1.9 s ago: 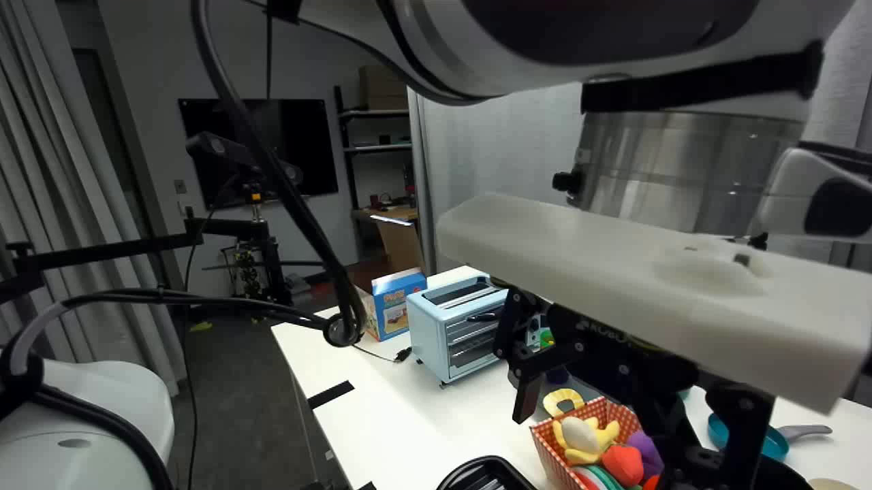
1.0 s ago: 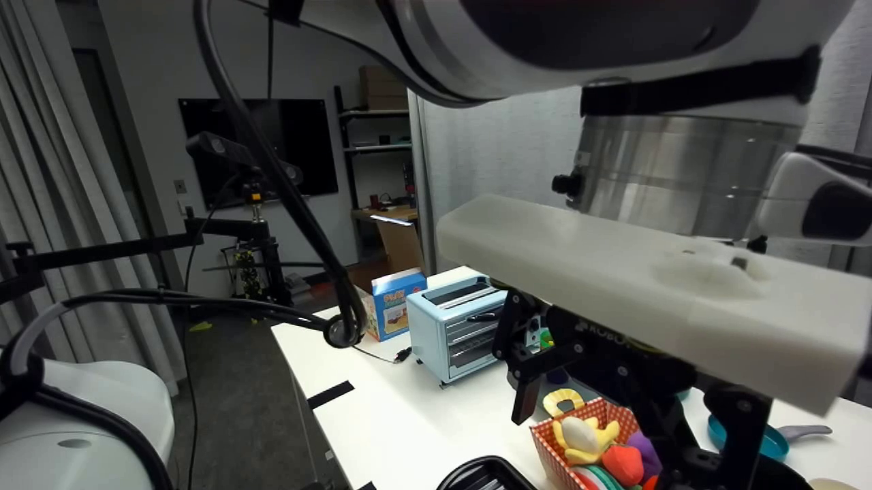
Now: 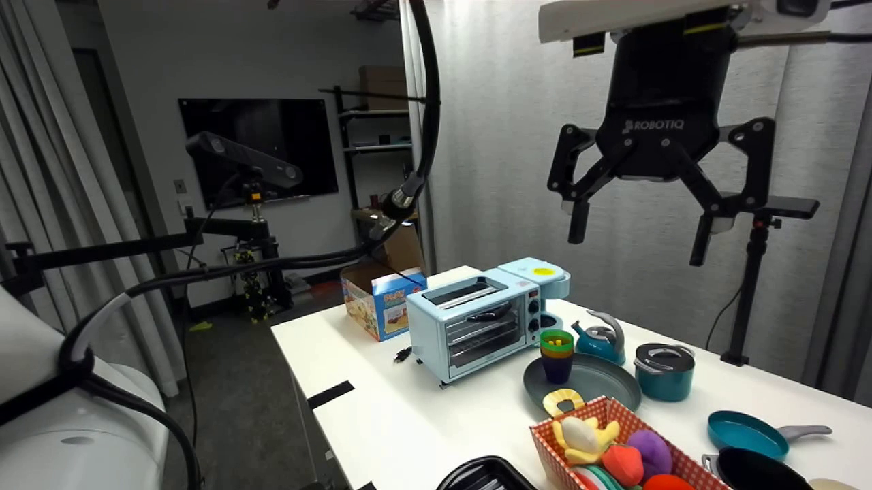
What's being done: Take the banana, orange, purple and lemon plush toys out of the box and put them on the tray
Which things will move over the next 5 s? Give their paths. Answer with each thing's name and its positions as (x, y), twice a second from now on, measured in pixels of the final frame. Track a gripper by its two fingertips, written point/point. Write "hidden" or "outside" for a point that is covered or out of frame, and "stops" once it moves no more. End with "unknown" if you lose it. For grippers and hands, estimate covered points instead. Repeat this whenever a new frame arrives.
gripper: (701, 266)/(586, 246) (700, 274)/(587, 254) (654, 340)/(566, 311) (604, 356)/(534, 328) (598, 353)/(529, 327) (616, 391)/(547, 362) (612, 414)/(551, 389) (607, 419)/(550, 396) (602, 434)/(546, 410) (599, 443)/(551, 421) (586, 440)/(568, 431)

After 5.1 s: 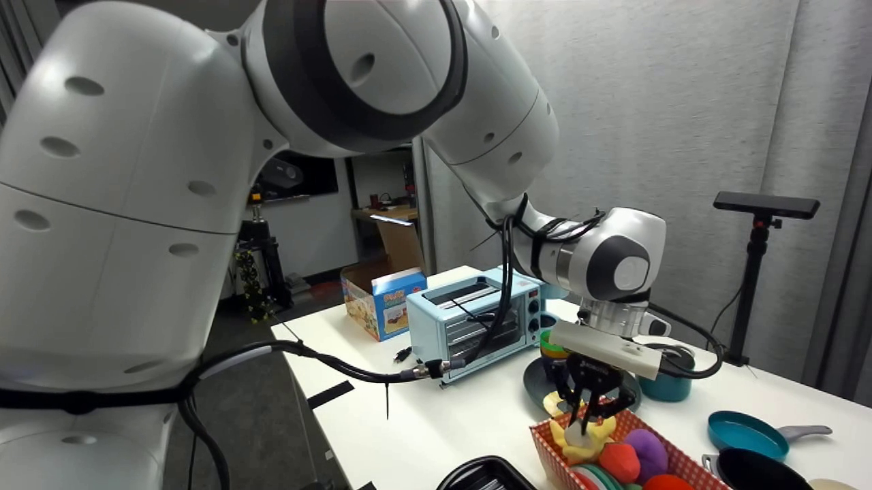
yellow banana plush: (582, 438) (589, 403) (553, 404) (528, 447) (493, 489) (484, 487) stops
gripper: (584, 434)/(575, 429) (590, 393)/(587, 392) (552, 387)/(549, 385) (521, 435)/(518, 433) (527, 475)/(507, 461) (570, 468)/(517, 434) (613, 437)/(554, 406) (619, 453)/(563, 422) (639, 461)/(583, 432) (646, 474)/(591, 444) (635, 478)/(610, 464)

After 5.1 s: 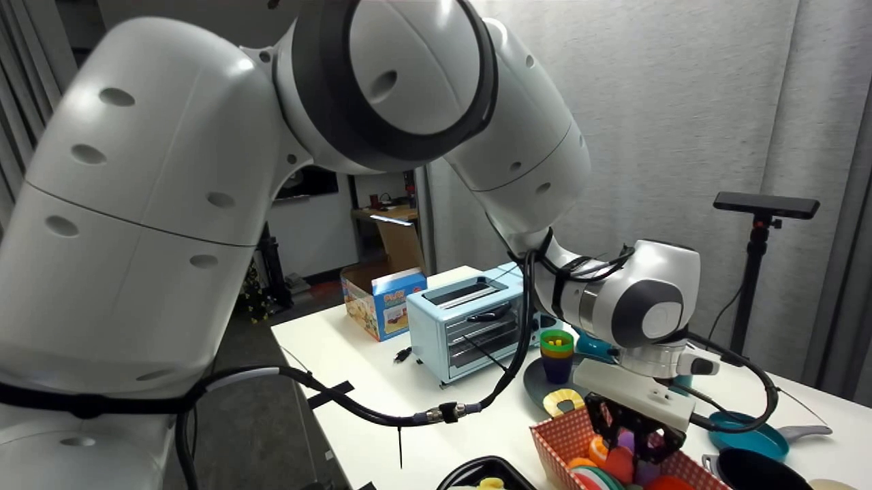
red fruit plush: (619, 463) (611, 436) (560, 423) (528, 443) (519, 472) hidden hidden hidden hidden hidden hidden
gripper: (634, 477)/(613, 465) (623, 447)/(613, 443) (567, 427)/(558, 423) (533, 447)/(525, 442) outside/(519, 482) outside/(514, 475) (588, 481)/(530, 446) (618, 425)/(560, 400) (627, 433)/(571, 409) (651, 454)/(593, 429) (664, 461)/(606, 435)

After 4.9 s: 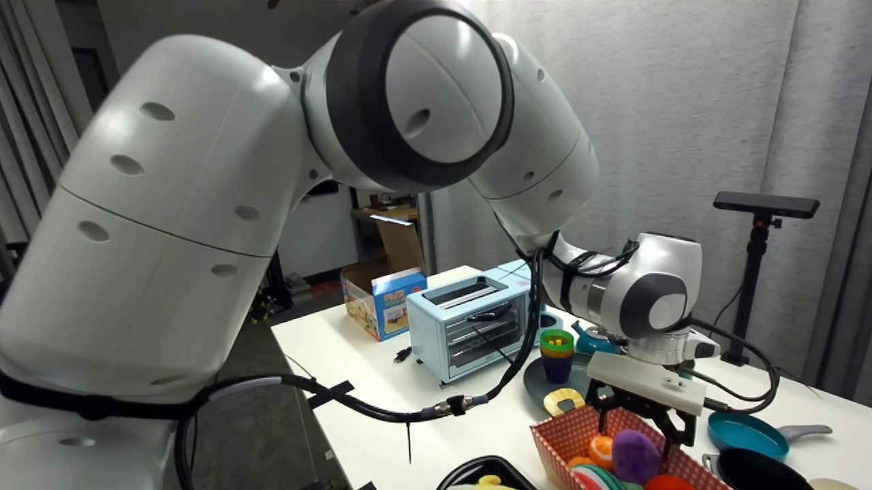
purple fruit plush: (635, 456) (635, 456) (634, 452) (618, 427) (573, 438) (556, 470) hidden hidden hidden hidden hidden
gripper: (664, 460)/(605, 434) (656, 470)/(614, 449) (648, 460)/(628, 450) (631, 428)/(615, 420) (581, 438)/(565, 429) (564, 489)/(547, 477) outside outside/(532, 489) outside/(538, 472) (628, 441)/(570, 410) (641, 435)/(584, 408)

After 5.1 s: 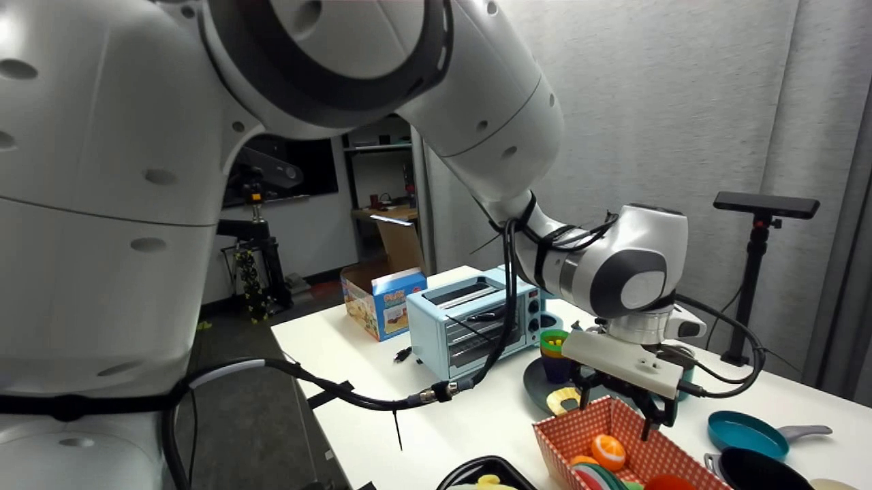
orange fruit plush: (608, 452) (608, 452) (608, 452) (608, 452) (608, 452) (609, 453) (614, 455) (612, 437) (595, 403) (550, 411) (522, 455)
gripper: (643, 438)/(586, 410) (667, 454)/(609, 424) (656, 455)/(605, 421) (655, 465)/(605, 428) (648, 474)/(601, 435) (640, 479)/(597, 440) (626, 472)/(607, 454) (625, 451)/(615, 442) (609, 403)/(598, 395) (554, 419)/(543, 410) (531, 468)/(520, 457)

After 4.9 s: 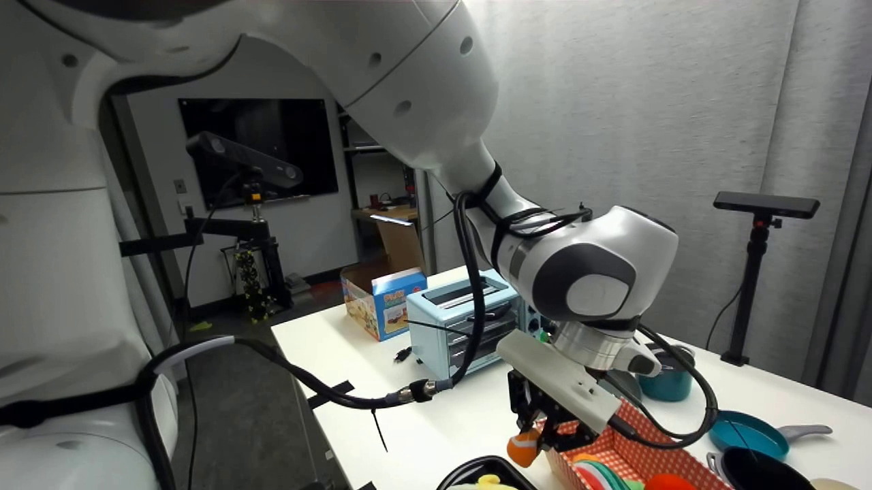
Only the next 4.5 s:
orange fruit plush: (525, 448) (516, 474) (510, 486) hidden hidden hidden hidden hidden hidden hidden
gripper: (534, 458)/(522, 447) (525, 487)/(514, 475) outside/(498, 477) outside/(499, 466) outside/(515, 442) (573, 440)/(515, 399) (546, 428)/(488, 389) (537, 427)/(479, 389) stops

